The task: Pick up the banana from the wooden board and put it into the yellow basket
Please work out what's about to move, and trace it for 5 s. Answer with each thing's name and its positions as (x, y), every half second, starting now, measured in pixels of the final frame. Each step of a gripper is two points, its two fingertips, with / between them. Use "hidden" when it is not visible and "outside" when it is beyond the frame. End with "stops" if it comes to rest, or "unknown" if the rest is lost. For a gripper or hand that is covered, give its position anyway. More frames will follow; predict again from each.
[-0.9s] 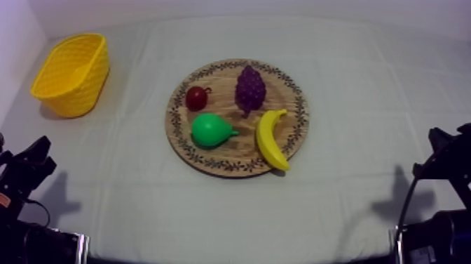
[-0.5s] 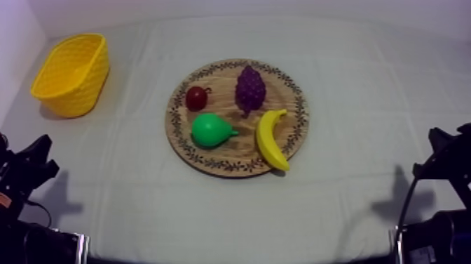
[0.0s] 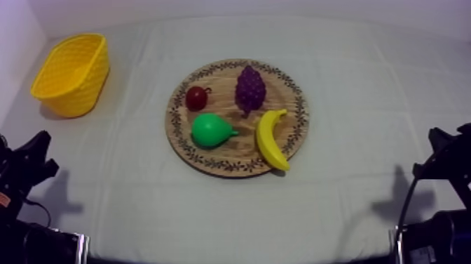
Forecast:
yellow toy banana: (270, 140) (270, 140) (270, 140) (270, 140) (270, 140) (270, 140) (270, 140) (270, 140) (269, 139) (266, 134) (263, 129)
robot's left gripper: (49, 135)/(49, 135) (59, 109)/(59, 109) (85, 71)/(85, 71) (177, 70)/(178, 70) (232, 88)/(236, 87) (223, 105)/(245, 105) (226, 107)/(251, 107) (247, 116)/(267, 116) (253, 125)/(271, 126) (249, 135)/(266, 137) (251, 134)/(265, 137)

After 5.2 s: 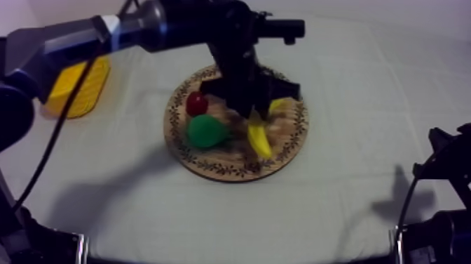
yellow toy banana: (261, 127) (162, 73) (63, 20) (54, 41) (51, 58) (56, 69) (59, 78) (61, 83) stops
robot's left gripper: (247, 113)/(261, 115) (157, 34)/(172, 31) (51, 30)/(63, 24) (36, 62)/(46, 56) (42, 61)/(54, 54) (48, 64)/(60, 56) (63, 53)/(65, 52) (81, 65)/(81, 65) (67, 114)/(67, 114) (63, 142)/(64, 142) (62, 141)/(62, 141)

